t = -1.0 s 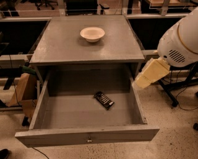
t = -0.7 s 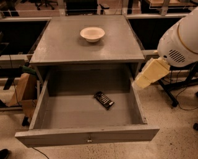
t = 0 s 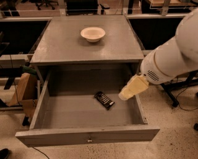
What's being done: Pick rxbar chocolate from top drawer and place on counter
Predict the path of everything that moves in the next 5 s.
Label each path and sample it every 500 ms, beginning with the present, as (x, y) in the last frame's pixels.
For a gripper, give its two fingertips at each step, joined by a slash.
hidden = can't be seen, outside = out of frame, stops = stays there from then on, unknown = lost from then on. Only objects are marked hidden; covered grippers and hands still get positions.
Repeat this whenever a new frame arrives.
black rxbar chocolate bar: (104, 100) (104, 100) (104, 100) (104, 100) (104, 100) (104, 100) (104, 100) (103, 101) (100, 103) (103, 103) (109, 89)
robot gripper with yellow fingers: (121, 98)/(130, 84) (107, 104)/(117, 92) (99, 107)/(111, 94) (94, 109)/(108, 94) (88, 110)/(105, 94) (89, 111)/(105, 96) (94, 110)/(106, 97) (97, 109)/(106, 99) (99, 107)/(104, 101) (102, 108)/(108, 101) (109, 95)/(114, 88)

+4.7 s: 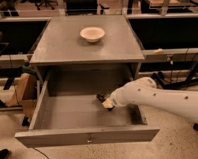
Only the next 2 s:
black rxbar chocolate bar: (106, 102) (111, 83) (111, 64) (110, 48) (115, 40)
robot gripper with yellow fingers: (105, 107)/(110, 100) (110, 89)/(115, 82) (110, 68)/(115, 62) (109, 51)/(113, 45) (112, 43)/(117, 37)

